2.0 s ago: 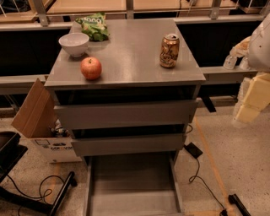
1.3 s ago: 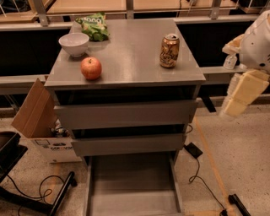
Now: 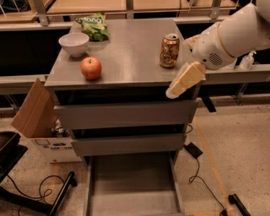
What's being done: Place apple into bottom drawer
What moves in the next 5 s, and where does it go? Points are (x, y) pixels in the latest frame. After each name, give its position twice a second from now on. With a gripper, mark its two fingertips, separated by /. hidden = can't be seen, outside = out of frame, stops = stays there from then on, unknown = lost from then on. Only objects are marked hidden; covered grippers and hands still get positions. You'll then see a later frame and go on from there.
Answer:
robot gripper: (170, 94)/(184, 43) (147, 88)/(159, 41) (130, 84)/(142, 40) (115, 80)/(128, 41) (104, 76)/(119, 40) (96, 73)/(113, 39) (90, 75)/(107, 40) (84, 78)/(102, 46) (79, 82)/(96, 51) (75, 83)/(91, 56) (76, 82)/(88, 61)

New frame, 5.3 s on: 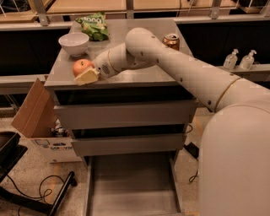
red apple: (84, 70) (83, 67) (82, 65) (80, 63) (84, 79) (95, 107) (107, 125) (105, 134) (103, 160) (102, 173) (103, 177)
robot gripper: (76, 81)/(86, 64) (76, 79)/(85, 62) (75, 76)/(85, 59) (73, 77)/(84, 57) (75, 94)/(87, 72) (86, 121)/(97, 100) (98, 137)/(109, 118) (96, 146)/(107, 128) (94, 170)/(105, 154) (94, 183)/(104, 167) (95, 187)/(105, 172)

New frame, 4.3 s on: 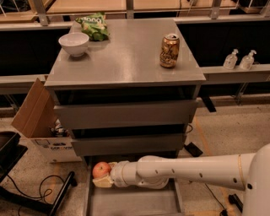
red apple: (102, 171) (103, 176) (104, 178) (107, 179) (112, 175) (117, 173) (119, 177) (121, 180) (120, 181) (120, 182) (122, 184)
robot gripper: (94, 181)/(104, 165) (95, 186)/(105, 170) (96, 188)/(106, 173) (100, 188)/(109, 174) (106, 184)/(114, 170) (111, 181)/(119, 167) (114, 185)/(122, 172) (116, 189)/(124, 175) (114, 190)/(124, 175) (113, 192)/(124, 174) (114, 196)/(127, 171)

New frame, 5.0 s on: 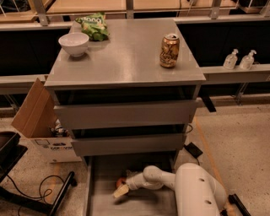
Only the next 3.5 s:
robot gripper: (114, 196)/(127, 171) (118, 193)/(135, 167) (128, 184)/(150, 159) (136, 176)/(162, 153) (138, 176)/(164, 152) (147, 175)/(177, 150) (157, 173)/(194, 150) (163, 171)/(206, 151)

